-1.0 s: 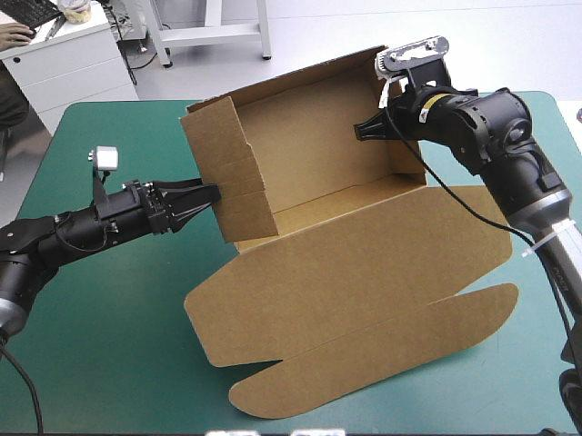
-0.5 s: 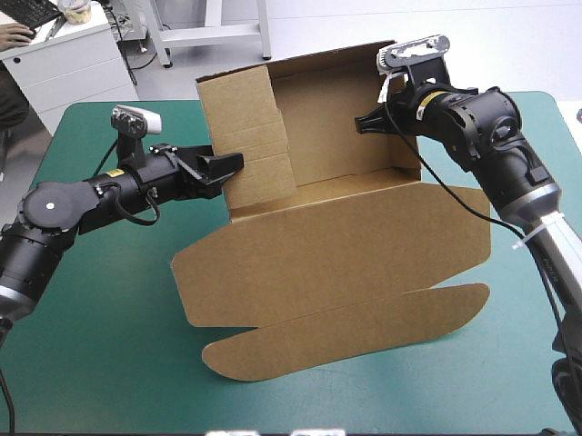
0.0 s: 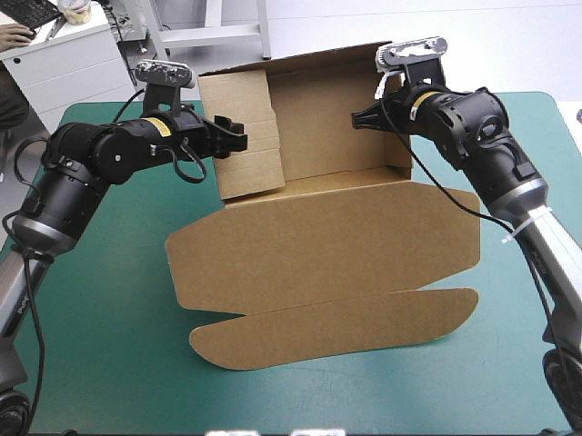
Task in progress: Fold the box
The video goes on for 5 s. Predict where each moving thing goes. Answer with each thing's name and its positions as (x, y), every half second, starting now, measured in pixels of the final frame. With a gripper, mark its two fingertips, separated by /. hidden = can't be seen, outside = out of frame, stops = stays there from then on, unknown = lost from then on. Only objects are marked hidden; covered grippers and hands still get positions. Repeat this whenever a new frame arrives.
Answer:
brown cardboard box: (319, 216) (314, 214) (321, 217) (316, 262) (307, 299) (306, 304) stops
left gripper: (244, 132)/(236, 133) (231, 123)/(221, 125) (222, 127)/(213, 128) (228, 162)/(218, 163) (234, 202)/(226, 201) (238, 215)/(229, 214) (238, 198)/(227, 204) (237, 178)/(225, 192) (193, 217)/(183, 229) (132, 280)/(124, 284) (127, 328)/(120, 327)
right gripper: (387, 116)/(397, 114) (383, 114)/(392, 112) (386, 117)/(395, 115) (383, 152)/(392, 151) (374, 199)/(383, 198) (371, 213)/(381, 212) (365, 208)/(386, 202) (358, 201)/(392, 190) (359, 196)/(396, 184) (362, 193)/(399, 181) (357, 199)/(392, 187)

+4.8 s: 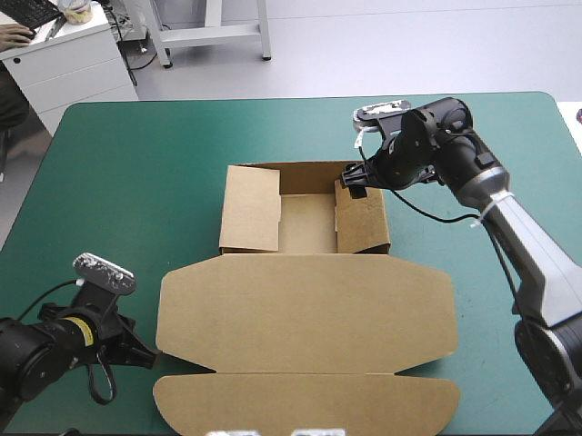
brown cardboard box: (306, 304) (306, 305) (306, 307) (353, 282) (472, 242) (506, 239) stops
left gripper: (126, 325)/(120, 324) (127, 334)/(121, 332) (128, 341)/(122, 339) (128, 341)/(121, 340) (127, 342)/(121, 340) (127, 342)/(121, 340) (128, 340)/(122, 338) (136, 328)/(113, 322) (145, 313)/(104, 303) (145, 314)/(104, 303) (147, 321)/(105, 310)
right gripper: (356, 196)/(394, 183) (359, 205)/(389, 195) (363, 210)/(381, 205) (398, 167)/(407, 165) outside outside (579, 154)/(580, 162) (548, 149)/(566, 154) (508, 152)/(544, 153) (488, 223)/(516, 218) (480, 271)/(510, 263)

